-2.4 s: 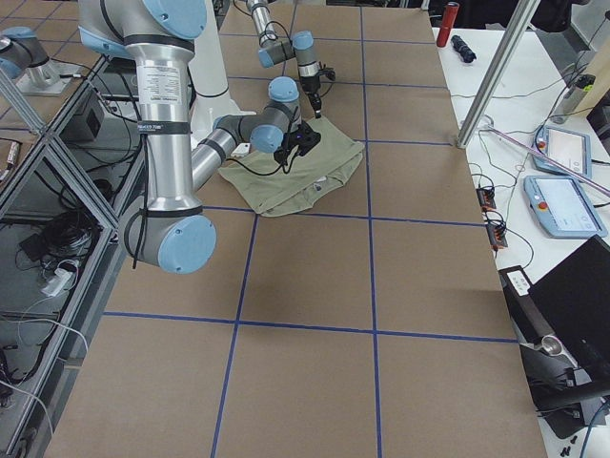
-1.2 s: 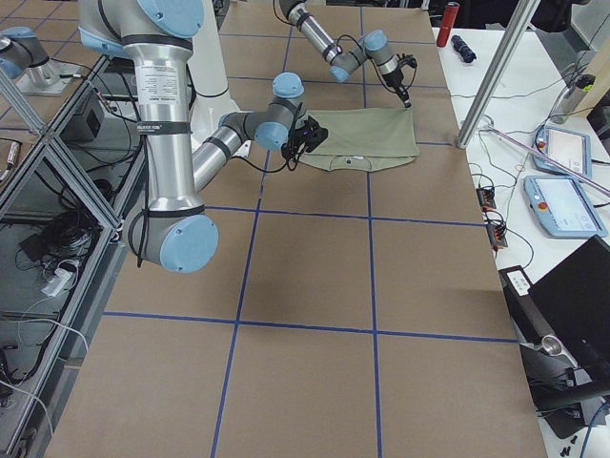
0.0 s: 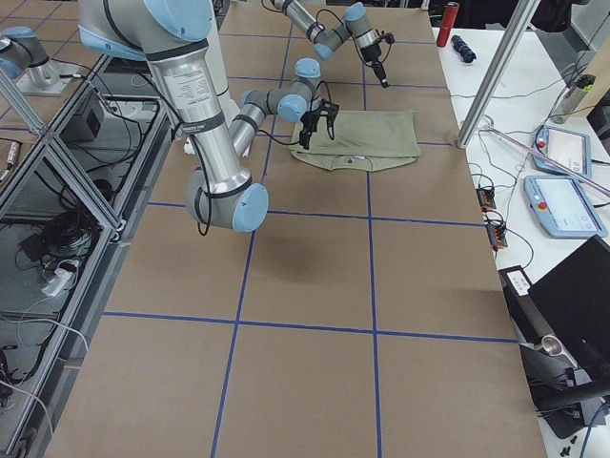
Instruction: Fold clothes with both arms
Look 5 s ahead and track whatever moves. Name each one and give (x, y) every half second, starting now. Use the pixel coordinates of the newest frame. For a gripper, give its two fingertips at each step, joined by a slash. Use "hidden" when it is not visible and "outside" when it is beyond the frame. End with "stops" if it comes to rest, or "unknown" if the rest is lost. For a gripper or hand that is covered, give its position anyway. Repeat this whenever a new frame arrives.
robot's left gripper: (383, 87)/(384, 88) (381, 86)/(383, 88) (381, 86)/(382, 88) (381, 86)/(382, 88) (381, 85)/(382, 86) (376, 82)/(378, 84) stops
robot's right gripper: (310, 133)/(306, 149) (299, 139)/(300, 153) (296, 147)/(298, 160) (296, 166)/(300, 179) (293, 172)/(298, 186) (313, 147)/(319, 161) (319, 151)/(324, 164) (321, 166)/(327, 180) (320, 177)/(328, 191) (347, 160)/(355, 173) (367, 152)/(373, 164)

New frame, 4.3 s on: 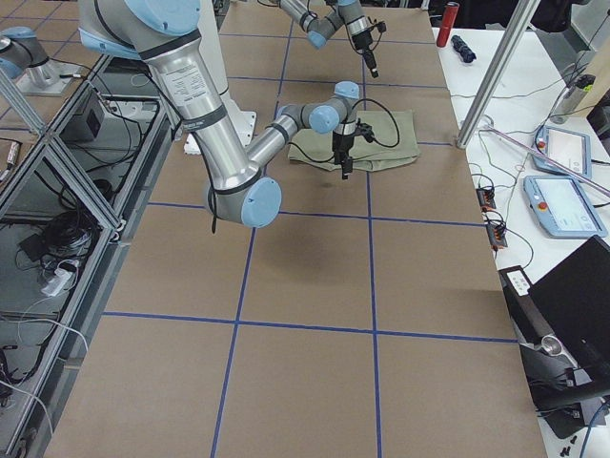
robot's right gripper: (337, 166)/(344, 179) (361, 155)/(368, 167) (371, 153)/(378, 165) (385, 173)/(393, 184) (378, 158)/(381, 171) (347, 139)/(339, 155) (322, 142)/(308, 156) (314, 143)/(300, 156) (310, 145)/(296, 158) (309, 148)/(296, 160) (307, 152)/(299, 159)

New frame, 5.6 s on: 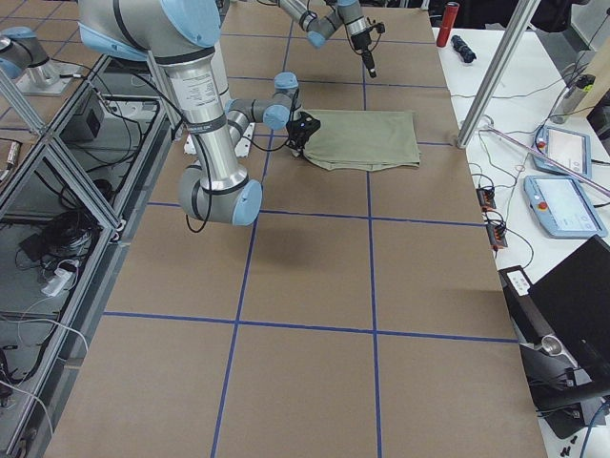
olive green shirt: (356, 139) (356, 138) (354, 139) (354, 139) (354, 139) (353, 139) (346, 138) stops
robot's left gripper: (372, 77)/(373, 79) (364, 75)/(366, 75) (327, 84)/(331, 83) (305, 99)/(309, 99) (293, 109)/(297, 110) (291, 112)/(294, 114) (292, 112)/(292, 112) (281, 95)/(281, 95) (281, 77)/(282, 77) (318, 84)/(318, 84) (347, 96)/(347, 96)
robot's right gripper: (304, 151)/(303, 152) (301, 147)/(300, 148) (299, 148)/(298, 149) (298, 148)/(297, 149) (298, 148)/(297, 149) (298, 147)/(297, 148) (298, 147)/(297, 148) (289, 140)/(288, 141) (287, 126)/(286, 128) (324, 129)/(323, 130) (352, 137)/(351, 138)

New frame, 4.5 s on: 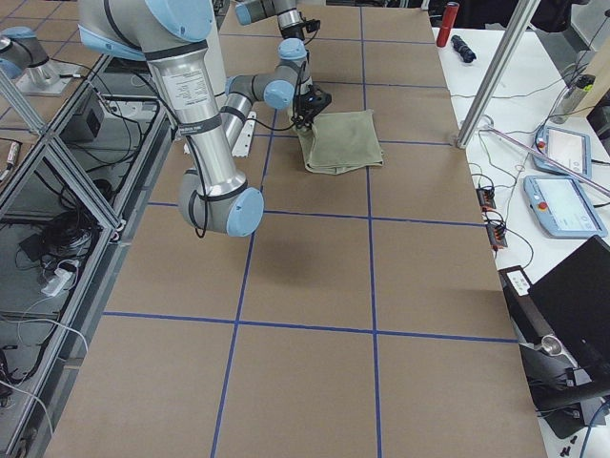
olive green shirt: (338, 139) (342, 139) (346, 139) (348, 139) stops
robot's left gripper: (315, 83)/(316, 83) (345, 95)/(345, 95) (359, 94)/(359, 94) (364, 99)/(364, 99) (381, 97)/(383, 98) (384, 89)/(386, 90) (385, 72)/(387, 72) (383, 67)/(386, 67) stops
robot's right gripper: (321, 129)/(320, 130) (351, 137)/(350, 138) (364, 140)/(363, 141) (368, 146)/(367, 147) (393, 150)/(386, 161) (394, 144)/(385, 159) (373, 138)/(366, 149) (352, 141)/(352, 141) (367, 144)/(367, 144) (398, 152)/(398, 152) (410, 165)/(410, 165)

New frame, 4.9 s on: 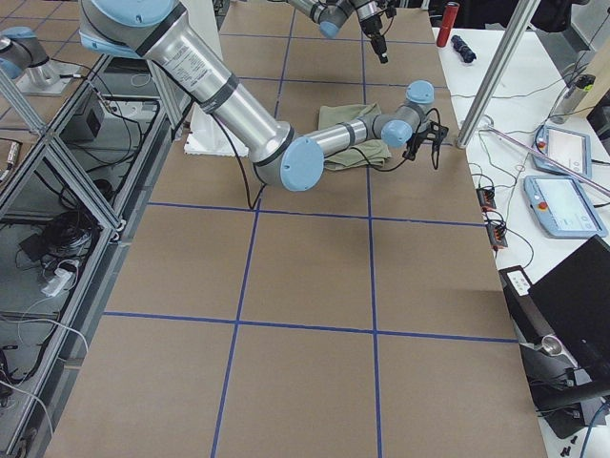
robot's left gripper: (383, 64)/(385, 64) (383, 56)/(383, 58) (386, 30)/(384, 34) (381, 4)/(378, 7) outside outside outside outside outside outside outside
robot's right gripper: (411, 160)/(411, 160) (405, 191)/(405, 191) (390, 233)/(390, 233) (363, 235)/(362, 255) (356, 231)/(355, 261) (349, 239)/(351, 268) (337, 254)/(339, 284) (337, 265)/(336, 297) (338, 271)/(337, 302) (337, 273)/(336, 305) (337, 278)/(335, 309)

